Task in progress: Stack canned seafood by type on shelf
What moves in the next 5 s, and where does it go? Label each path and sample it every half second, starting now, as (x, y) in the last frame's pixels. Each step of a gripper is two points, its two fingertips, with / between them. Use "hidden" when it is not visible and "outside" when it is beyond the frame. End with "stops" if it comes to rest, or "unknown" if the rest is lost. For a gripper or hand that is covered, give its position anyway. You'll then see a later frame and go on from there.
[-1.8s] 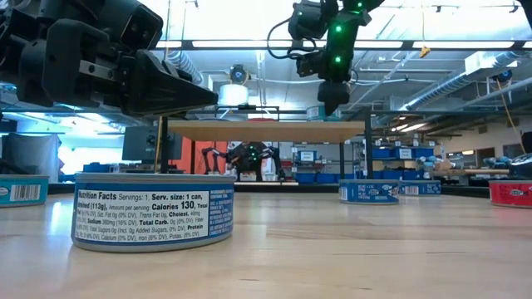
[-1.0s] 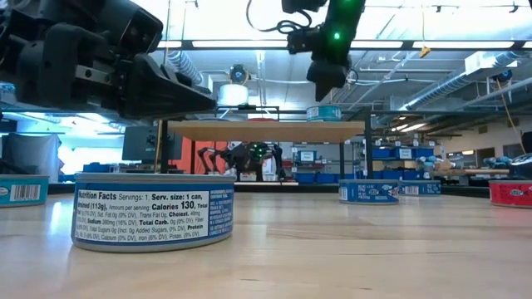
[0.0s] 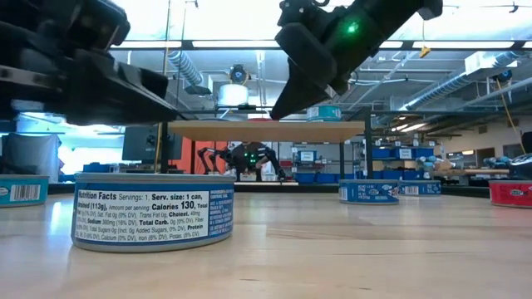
robot's left gripper: (172, 115)/(172, 115) (205, 120)/(205, 120) (208, 110)/(208, 110) (208, 110)/(208, 110) (208, 110)/(208, 110) (208, 110)/(208, 110) (213, 102)/(213, 102) (207, 121)/(207, 121) (173, 146)/(173, 146) (114, 126)/(113, 126) (83, 76)/(83, 76)
robot's right gripper: (273, 117)/(273, 117) (261, 107)/(261, 108) (264, 98)/(265, 98) (262, 95)/(262, 96) (261, 101)/(261, 101) (258, 102)/(259, 102) (278, 111)/(279, 111) (346, 146)/(347, 146) (419, 167)/(419, 167) outside (528, 183)/(529, 183)

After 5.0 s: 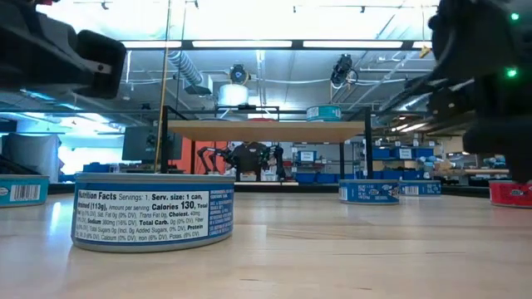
red seafood can: (518, 194) (518, 194) (518, 194) (518, 194) (518, 194) (511, 194) (476, 199) (439, 202) (439, 202) (425, 203) (397, 205)
robot's left gripper: (83, 76)/(83, 76) (84, 51)/(84, 51) (84, 53)/(83, 53) (84, 53)/(83, 52) (84, 54)/(83, 53) (83, 56)/(82, 56) (82, 61)/(82, 60) (101, 68)/(100, 67) (176, 115)/(176, 115) (211, 127)/(211, 127) (219, 155)/(219, 155)
robot's right gripper: (528, 183)/(529, 183) (529, 154)/(530, 153) outside (496, 153)/(496, 153) (523, 163)/(523, 163) outside (466, 184)/(466, 184) (427, 144)/(427, 144) (447, 145)/(447, 145) (455, 198)/(455, 198) (394, 168)/(394, 169)

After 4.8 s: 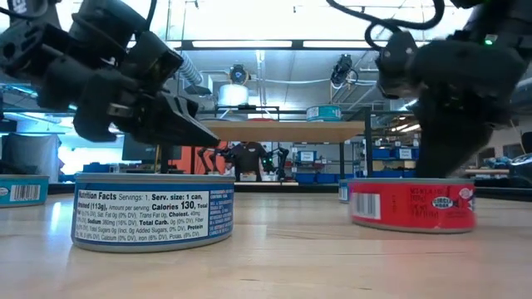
red seafood can: (411, 205) (376, 204) (340, 203) (304, 202) (291, 188) (279, 175) (261, 169) (241, 168) (230, 168) (233, 168) (236, 168)
robot's left gripper: (218, 143)/(218, 143) (231, 166)/(231, 166) (282, 182)/(282, 182) (282, 190)/(282, 190) (281, 191)/(281, 191) (278, 198)/(278, 198) (273, 205)/(273, 205) (267, 211)/(267, 211) (237, 201)/(237, 201) (225, 151)/(225, 151) (206, 106)/(202, 105)
robot's right gripper: (416, 196)/(416, 196) (430, 115)/(430, 116) (459, 217)/(459, 217) (368, 195)/(368, 196) (338, 212)/(338, 212) (305, 155)/(305, 155) (275, 133)/(276, 133) (267, 132)/(268, 133) (270, 140)/(271, 141) (270, 136)/(274, 139) (273, 137)/(278, 141)

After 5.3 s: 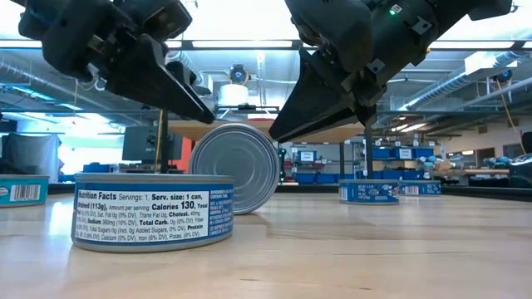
red seafood can: (234, 168) (233, 168) (235, 166) (232, 156) (229, 145) (243, 103) (258, 91) (263, 103) (262, 109) stops
robot's left gripper: (212, 120)/(200, 115) (225, 127)/(210, 119) (229, 140)/(215, 136) (236, 143)/(226, 140) (229, 117)/(225, 123) (254, 56)/(255, 67) (261, 77)/(263, 86) (263, 94)/(264, 102) (263, 101)/(264, 114) (258, 103)/(258, 118) (257, 98)/(258, 111)
robot's right gripper: (273, 137)/(278, 140) (273, 137)/(279, 140) (273, 137)/(278, 140) (273, 137)/(278, 140) (280, 134)/(284, 137) (293, 137)/(297, 140) stops

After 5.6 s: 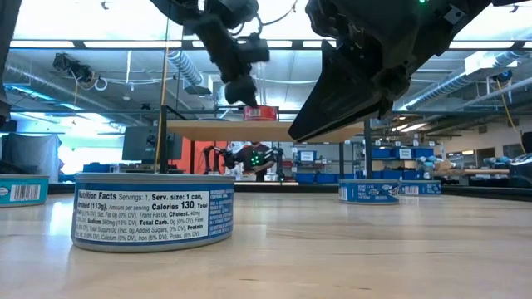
blue seafood can: (153, 212) (153, 212) (153, 212) (153, 212) (153, 212) (155, 212) (161, 211) (168, 208) (179, 198) (198, 183) (214, 170)
robot's left gripper: (254, 97)/(256, 107) (245, 84)/(245, 84) (196, 39)/(194, 38) (143, 23)/(140, 21) (140, 47)/(137, 46) (164, 119)/(155, 114) (189, 184)/(174, 181) (189, 184)/(181, 185) (204, 180)/(204, 180) (213, 131)/(213, 131) (207, 121)/(207, 121)
robot's right gripper: (293, 137)/(297, 140) (286, 128)/(290, 131) (275, 125)/(277, 127) (276, 125)/(276, 125) (283, 134)/(284, 134) (297, 154)/(298, 154) (297, 154)/(298, 154) (297, 154)/(298, 154) (297, 149)/(298, 150) (294, 146)/(295, 146) (288, 139)/(289, 139)

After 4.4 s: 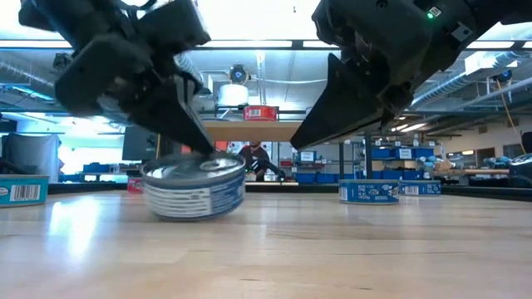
blue seafood can: (194, 186) (214, 170) (214, 170) (212, 170) (209, 170) (206, 170) (203, 170) (201, 170) (206, 170) (209, 170) (214, 170)
robot's left gripper: (211, 151)/(211, 151) (207, 114)/(207, 114) (191, 82)/(191, 83) (185, 150)/(185, 150) (183, 157)/(182, 157) (183, 128)/(183, 128) (159, 128)/(159, 128) (207, 126)/(207, 126) (200, 144)/(200, 144) (181, 158)/(181, 158) (182, 150)/(174, 149)
robot's right gripper: (295, 146)/(295, 147) (289, 140)/(290, 141) (282, 133)/(283, 134) (235, 136)/(236, 136) (240, 170)/(241, 170) (239, 165)/(240, 166) (230, 104)/(231, 105) (179, 126)/(180, 127) (214, 164)/(215, 164) (235, 183)/(236, 183) (254, 198)/(255, 198)

